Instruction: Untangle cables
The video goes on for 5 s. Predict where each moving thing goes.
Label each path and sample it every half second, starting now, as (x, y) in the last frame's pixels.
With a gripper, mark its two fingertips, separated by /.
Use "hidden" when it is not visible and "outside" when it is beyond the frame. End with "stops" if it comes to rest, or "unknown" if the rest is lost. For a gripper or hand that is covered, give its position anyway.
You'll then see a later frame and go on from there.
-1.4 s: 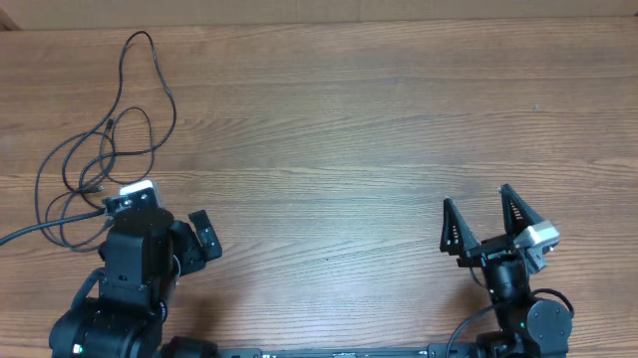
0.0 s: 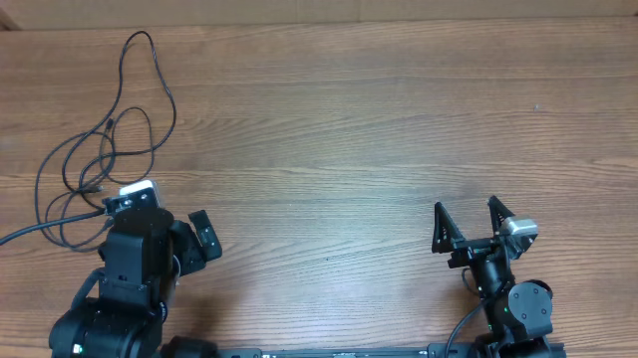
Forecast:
robot's left gripper: (142, 236)/(201, 215) (142, 236)/(201, 215) (142, 236)/(201, 215) (142, 236)/(201, 215) (142, 237)/(201, 216) (143, 222)/(200, 201) (170, 211)/(216, 196) (164, 205)/(209, 195) (186, 201)/(237, 204) (211, 206)/(261, 220) (214, 206)/(263, 222)

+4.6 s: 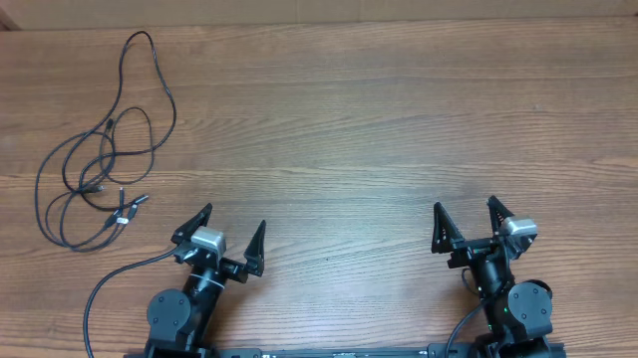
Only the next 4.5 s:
robot's left gripper: (212, 206)/(261, 220) (212, 206)/(262, 221) (201, 206)/(252, 217) stops

